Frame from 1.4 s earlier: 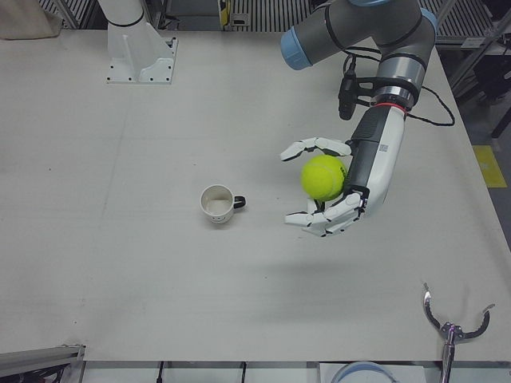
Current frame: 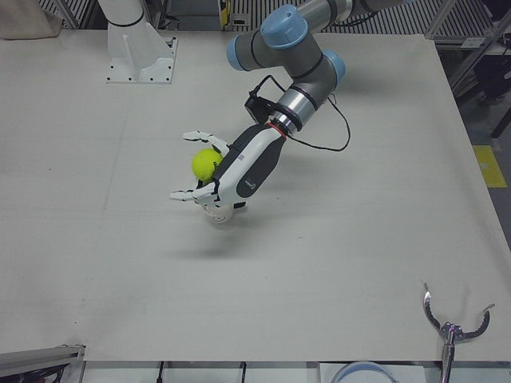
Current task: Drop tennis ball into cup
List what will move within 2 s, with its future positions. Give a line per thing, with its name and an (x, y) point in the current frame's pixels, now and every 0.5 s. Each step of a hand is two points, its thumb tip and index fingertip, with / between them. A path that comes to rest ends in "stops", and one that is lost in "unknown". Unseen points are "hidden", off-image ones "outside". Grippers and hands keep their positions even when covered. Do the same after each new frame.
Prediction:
yellow tennis ball: (208, 165) (203, 169) (207, 183) (218, 203) (220, 205)
robot hand: (184, 136)/(170, 196) (179, 134)/(170, 212) (171, 130)/(164, 218) (160, 125)/(155, 217) (179, 131)/(202, 264)

